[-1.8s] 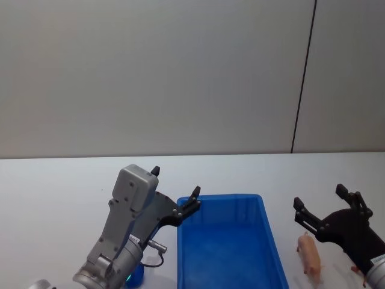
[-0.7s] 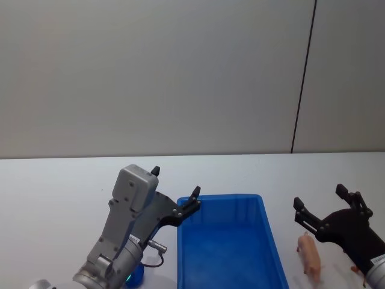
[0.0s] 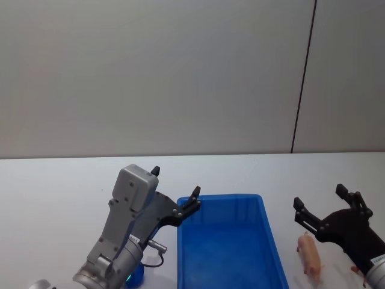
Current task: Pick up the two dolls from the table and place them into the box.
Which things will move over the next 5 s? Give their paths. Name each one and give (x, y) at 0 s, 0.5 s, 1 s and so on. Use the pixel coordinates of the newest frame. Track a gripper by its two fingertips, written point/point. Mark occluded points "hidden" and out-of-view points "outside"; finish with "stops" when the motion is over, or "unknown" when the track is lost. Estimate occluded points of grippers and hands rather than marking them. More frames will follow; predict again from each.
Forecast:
brown toy lion: (359, 249) (359, 249) (359, 249) (359, 249) (359, 249) (359, 249) (359, 249) (357, 246) (336, 219) (291, 239) (246, 260)
robot's right gripper: (296, 202)/(336, 188) (297, 204)/(337, 192) (311, 204)/(353, 195) (332, 206)/(375, 201) (346, 222)/outside (352, 242)/outside (354, 255)/(377, 255) (354, 254)/(365, 253) (332, 229)/(343, 227) (294, 215)/(304, 212) (238, 217)/(255, 209)

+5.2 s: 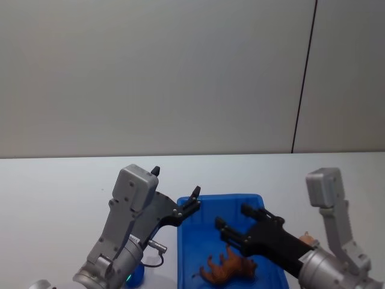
pink toy pig: (309, 256) (309, 256) hidden (309, 256) (309, 256) (309, 256) (309, 256) (310, 254) (305, 241) (288, 216) (261, 213)
robot's right gripper: (218, 221)/(240, 208) (215, 220)/(248, 205) (249, 215)/(285, 204) (288, 213)/(328, 206) (307, 226)/(348, 220) (307, 245)/(347, 240) (303, 260)/(339, 254) (305, 265)/(324, 262) (304, 253)/(317, 250) (286, 226)/(299, 222) (262, 221)/(275, 215)

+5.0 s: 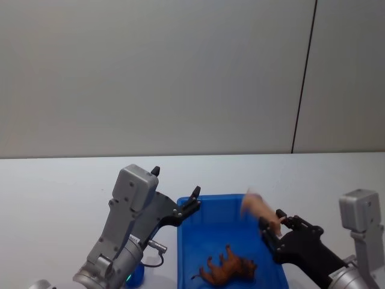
pink toy pig: (261, 213) (239, 247) stops
robot's left gripper: (156, 169)/(195, 189) (156, 169)/(195, 189) (156, 169)/(195, 189) (156, 169)/(195, 189) (155, 171)/(193, 190) (144, 183)/(182, 200) (130, 200)/(167, 215) (116, 219)/(153, 232) (107, 236)/(145, 248) (103, 252)/(140, 263) (112, 261)/(136, 267)
robot's right gripper: (262, 221)/(275, 215) (252, 232)/(281, 220) (275, 230)/(313, 219) (305, 227)/(346, 220) (316, 227)/(358, 221) (319, 227)/(361, 221) stops

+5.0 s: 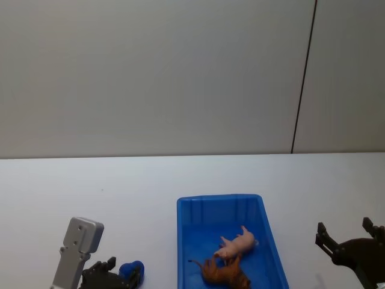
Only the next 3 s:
round blue toy: (132, 275) (134, 275) (140, 254) (162, 224) (193, 207) (199, 272) (198, 275)
robot's left gripper: (112, 261)/(136, 267) (123, 265)/(133, 268) (132, 246)/(139, 248) (152, 214)/(156, 216) (184, 200)/(189, 203) (198, 194)/(218, 207) (197, 190)/(230, 212)

